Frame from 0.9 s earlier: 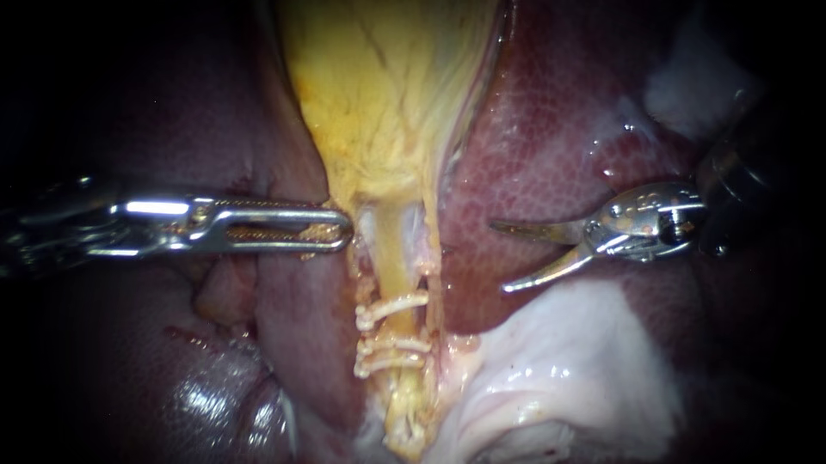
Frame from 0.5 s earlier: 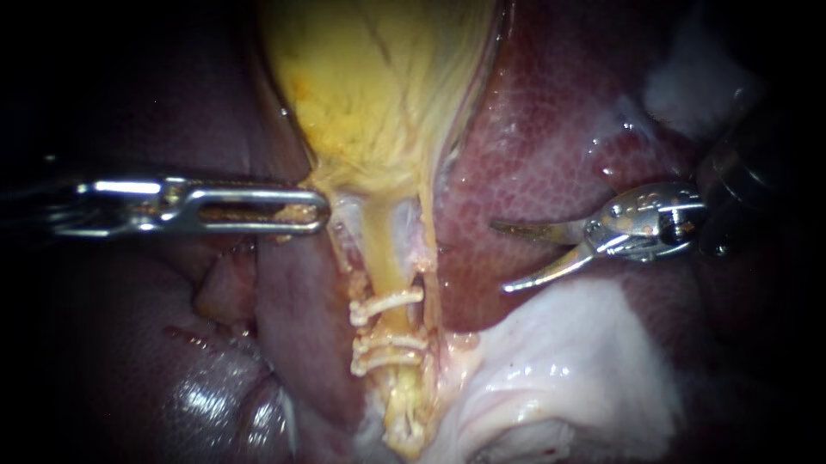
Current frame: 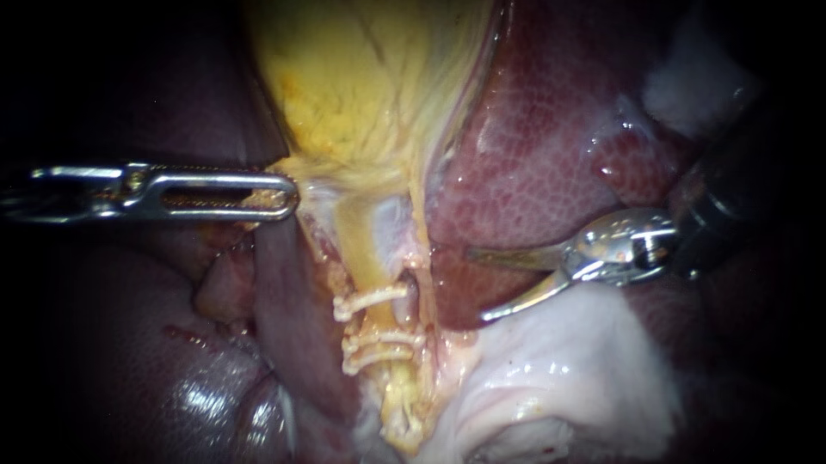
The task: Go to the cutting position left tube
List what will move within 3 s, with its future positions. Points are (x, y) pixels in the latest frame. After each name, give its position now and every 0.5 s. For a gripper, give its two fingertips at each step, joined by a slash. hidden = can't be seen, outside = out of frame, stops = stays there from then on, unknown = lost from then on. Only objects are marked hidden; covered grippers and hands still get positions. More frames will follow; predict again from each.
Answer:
left gripper: (297, 201)/(294, 191) (296, 202)/(293, 192) (297, 203)/(295, 193) (297, 193)/(294, 183) (304, 185)/(300, 175) (316, 188)/(312, 179) (320, 189)/(316, 181)
right gripper: (465, 253)/(481, 318) (407, 290)/(413, 349) (391, 302)/(388, 352) (368, 309)/(363, 353) (340, 309)/(340, 354) (308, 308)/(314, 361) (298, 310)/(306, 363)

